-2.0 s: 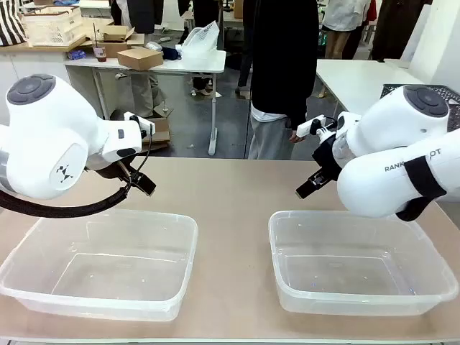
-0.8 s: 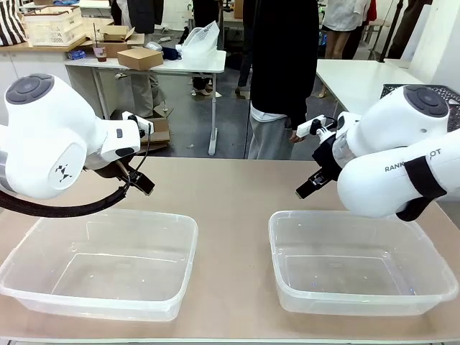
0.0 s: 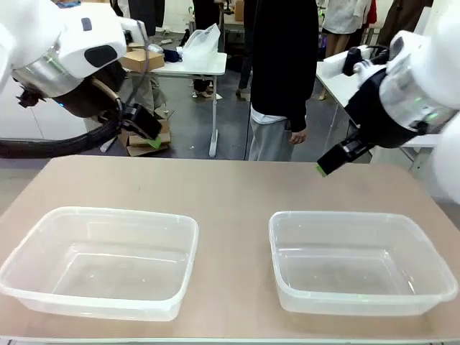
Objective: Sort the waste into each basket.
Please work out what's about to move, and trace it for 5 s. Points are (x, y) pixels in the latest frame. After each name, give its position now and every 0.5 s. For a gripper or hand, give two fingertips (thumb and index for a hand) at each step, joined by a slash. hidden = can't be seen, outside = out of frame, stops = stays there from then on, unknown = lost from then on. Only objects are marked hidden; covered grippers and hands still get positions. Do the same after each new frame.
dark gray perforated basket: hidden hidden (415, 106) (408, 107) (383, 111) (385, 151) (384, 174) stops
crushed red can: hidden hidden hidden (405, 105) (379, 113) (376, 144) (372, 165) (376, 165) (377, 165) hidden hidden
crushed red can: hidden hidden hidden (421, 105) (395, 114) (387, 148) (375, 179) (375, 179) (375, 179) hidden hidden
crushed black can: hidden hidden hidden hidden hidden (397, 180) (393, 199) stops
clear plastic bottle: hidden hidden hidden (438, 101) hidden hidden (392, 170) (392, 170) (392, 170) hidden hidden
hand on the left: (303, 139)/(290, 143) (302, 137)/(289, 139) (387, 81)/(381, 101) (378, 90)/(376, 106) (341, 88)/(335, 103) outside outside (234, 151)/(228, 159) (264, 149)/(259, 159) outside outside
hand on the right: outside outside outside outside (417, 87)/(420, 100) (418, 135)/(418, 155) (406, 183)/(418, 195) (385, 135)/(397, 141) (383, 124)/(392, 129) outside outside
robot's left gripper: (152, 141)/(115, 125) (151, 140)/(114, 127) (81, 74)/(70, 104) (57, 34)/(61, 85) (52, 41)/(54, 90) (27, 108)/(5, 134) outside outside outside (13, 249)/outside (28, 240)/outside
robot's right gripper: (354, 149)/(320, 169) (358, 156)/(323, 173) (429, 106)/(415, 73) outside outside (367, 132)/(345, 96) (291, 164)/(257, 144) (311, 158)/(279, 135) (275, 209)/(236, 195) (233, 256)/(192, 249) (230, 260)/(188, 257)

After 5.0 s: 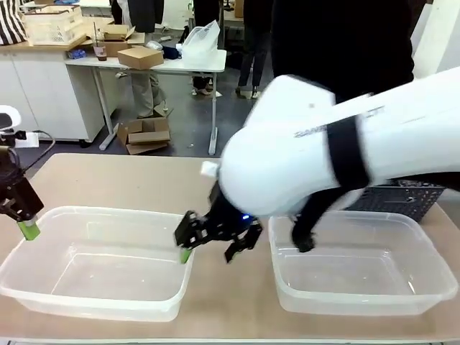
clear plastic bin: (101, 262) (101, 262) (101, 262) (101, 262) (102, 261) (102, 251) (91, 224) (99, 213) (153, 198) (207, 182) (250, 170)
hand on the left: outside outside outside outside outside (373, 176)/(368, 186) (373, 162)/(367, 182) (383, 170)/(384, 187) (385, 170)/(387, 187) stops
hand on the right: outside outside outside outside outside outside (371, 145)/(391, 164) (366, 133)/(382, 159) (369, 136)/(383, 155) (372, 139)/(383, 152) (375, 141)/(384, 149)
robot's left gripper: (28, 240)/outside (37, 237)/outside (35, 253)/(14, 255) (29, 256)/(25, 256) (32, 257)/(29, 257) (30, 256)/(27, 257) outside outside (75, 175)/(72, 175) (174, 160)/(172, 161) (171, 163)/(168, 164)
robot's right gripper: (230, 260)/(188, 257) (216, 272)/(173, 271) (203, 274)/(177, 274) (203, 268)/(179, 268) (194, 270)/(192, 270) (200, 262)/(198, 262) (205, 206)/(202, 206) (205, 209)/(203, 209) (264, 167)/(261, 166) (341, 171)/(339, 171) (326, 176)/(324, 176)

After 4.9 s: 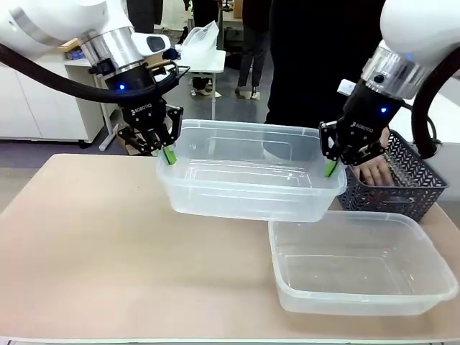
crushed red can: hidden hidden (382, 146) (334, 158) (287, 170) (240, 182) (244, 183) (244, 183) (246, 183) stops
crushed red can: hidden hidden (374, 190) (373, 187) (371, 184) (370, 180) (344, 113) (253, 66) (215, 175) (209, 183) (198, 188)
crushed black can: (393, 199) hidden hidden hidden hidden hidden hidden hidden (358, 164) (319, 107) (275, 110)
hand on the left: (388, 169)/(392, 186) (383, 164)/(383, 179) (378, 158)/(375, 171) (344, 140)/(339, 153) (310, 123)/(303, 135) (276, 105)/(267, 117) (319, 96)/(313, 126) (241, 56)/(257, 80) (253, 124)/(235, 145) (322, 98)/(307, 127) (278, 116)/(254, 138)
hand on the right: (374, 141)/(383, 149) (376, 141)/(387, 152) (378, 140)/(390, 155) (371, 152)/(389, 165) (364, 163)/(387, 175) (356, 175)/(386, 185) outside (369, 158)/(377, 173) (357, 170)/(374, 185) outside outside

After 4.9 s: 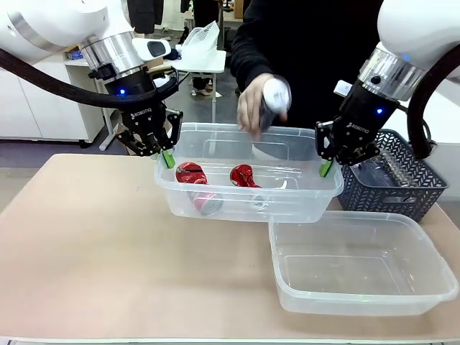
clear plastic bin: (248, 172) (248, 172) (248, 172) (247, 164) (245, 142) (245, 141) (246, 140) (248, 140) stops
crushed red can: (249, 185) (247, 188) (245, 191) (243, 184) (241, 160) (242, 158) (243, 156) (244, 156) (246, 157) stops
crushed red can: (198, 188) (198, 188) (198, 188) (199, 179) (202, 156) (205, 154) (207, 152) (209, 152) (210, 153) stops
crushed black can: (273, 104) (284, 134) (294, 163) (298, 172) (293, 152) (290, 150) (289, 149) (290, 148) stops
hand on the left: (285, 118)/(257, 139) (251, 111)/(241, 137) (217, 104)/(226, 136) (199, 97)/(218, 135) (203, 93)/(221, 134) (203, 97)/(220, 136) (204, 100)/(220, 137) (205, 99)/(221, 137) (207, 100)/(222, 137) stops
robot's left gripper: (172, 166)/(170, 167) (172, 166)/(170, 167) (172, 166)/(170, 167) (172, 167)/(170, 167) (179, 136)/(177, 137) (185, 130)/(183, 131) (187, 134)/(184, 135) (187, 134)/(185, 135) (202, 126)/(177, 135) (202, 119)/(175, 128) (199, 109)/(167, 120)
robot's right gripper: (324, 176)/(322, 176) (324, 176)/(322, 176) (324, 176)/(322, 176) (324, 176)/(322, 176) (317, 145)/(315, 144) (311, 140)/(309, 140) (308, 141)/(307, 141) (310, 142)/(307, 140) (319, 140)/(305, 134) (330, 140)/(301, 127) (333, 133)/(301, 120)

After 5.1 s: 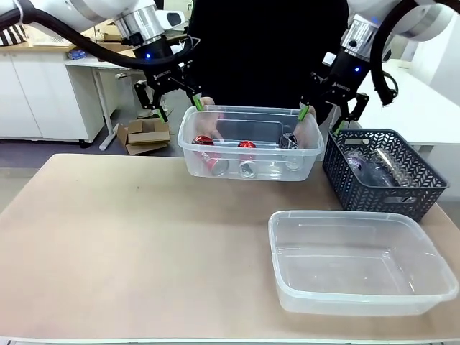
clear plastic bin: (251, 142) (251, 142) (250, 141) (237, 119) (125, 119) (63, 166) (63, 172) stops
crushed red can: (247, 160) (247, 159) (247, 158) (226, 131) (129, 114) (85, 148) (85, 155) stops
crushed red can: (211, 155) (211, 155) (211, 155) (208, 129) (116, 120) (67, 163) (66, 175) stops
crushed black can: (291, 152) (289, 151) (288, 150) (264, 135) (124, 141) (47, 197) (46, 206) stops
hand on the left: (208, 101)/(223, 139) (204, 103)/(221, 139) (201, 105)/(219, 139) outside outside (88, 114)/(101, 119) outside outside (332, 108)/(327, 117) (357, 137)/(355, 151) (382, 166)/(384, 185)
hand on the right: (308, 110)/(295, 139) (304, 109)/(292, 137) (300, 109)/(289, 136) (290, 95)/(279, 136) (245, 104)/(234, 125) (265, 129)/(261, 139) (302, 150)/(306, 160) (298, 149)/(301, 158) (359, 136)/(380, 149) (371, 140)/(391, 154) (384, 144)/(402, 158)
robot's left gripper: (200, 110)/(168, 121) (200, 111)/(168, 122) (201, 96)/(166, 106) (194, 152)/(151, 153) (195, 142)/(152, 144) (246, 213)/(200, 215) (303, 258)/(257, 262) (298, 263)/(253, 266) (289, 262)/(247, 266) (279, 262)/(254, 265) (282, 266)/(261, 268)
robot's right gripper: (333, 133)/(301, 120) (333, 133)/(301, 121) (355, 121)/(319, 108) outside/(409, 181) outside/(420, 195) outside/(455, 209) outside outside/(449, 234) outside/(420, 271) (455, 281)/(420, 272) (439, 270)/(419, 265)

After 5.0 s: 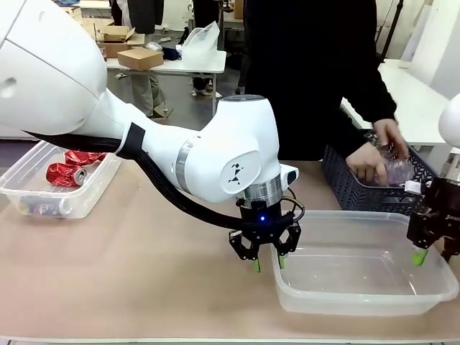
clear plastic bin: (360, 262) (360, 263) (362, 260) (343, 206) (284, 186) (241, 184) (246, 184) stops
clear plastic bottle: (392, 167) (389, 170) (387, 174) hidden hidden (389, 175) (387, 173) (385, 171) (397, 144) (388, 105) (316, 123)
hand on the left: (382, 166)/(384, 185) (376, 162)/(380, 179) (368, 164)/(370, 183) (372, 163)/(372, 183) (375, 165)/(373, 184) (374, 167)/(369, 184) (368, 166)/(362, 179) (365, 168)/(365, 183) (367, 170)/(370, 185) (325, 109)/(327, 124) (268, 118)/(279, 137)
hand on the right: (384, 144)/(402, 158) (365, 140)/(396, 159) (362, 141)/(392, 161) (360, 139)/(392, 160) (365, 141)/(392, 162) (370, 149)/(391, 170) (372, 148)/(394, 168) (370, 147)/(393, 166) (375, 124)/(396, 139) outside outside
robot's left gripper: (282, 266)/(261, 268) (276, 268)/(274, 268) (276, 264)/(275, 264) (254, 213)/(252, 213) (180, 186)/(178, 186) (155, 189)/(153, 190) (173, 188)/(171, 189) (165, 191)/(164, 191) stops
robot's right gripper: (439, 270)/(419, 265) (426, 265)/(421, 264) (427, 265)/(425, 264) (433, 214)/(431, 214) (349, 180)/(347, 180) (323, 186)/(322, 186) (331, 182)/(329, 182) (324, 184)/(322, 184) stops

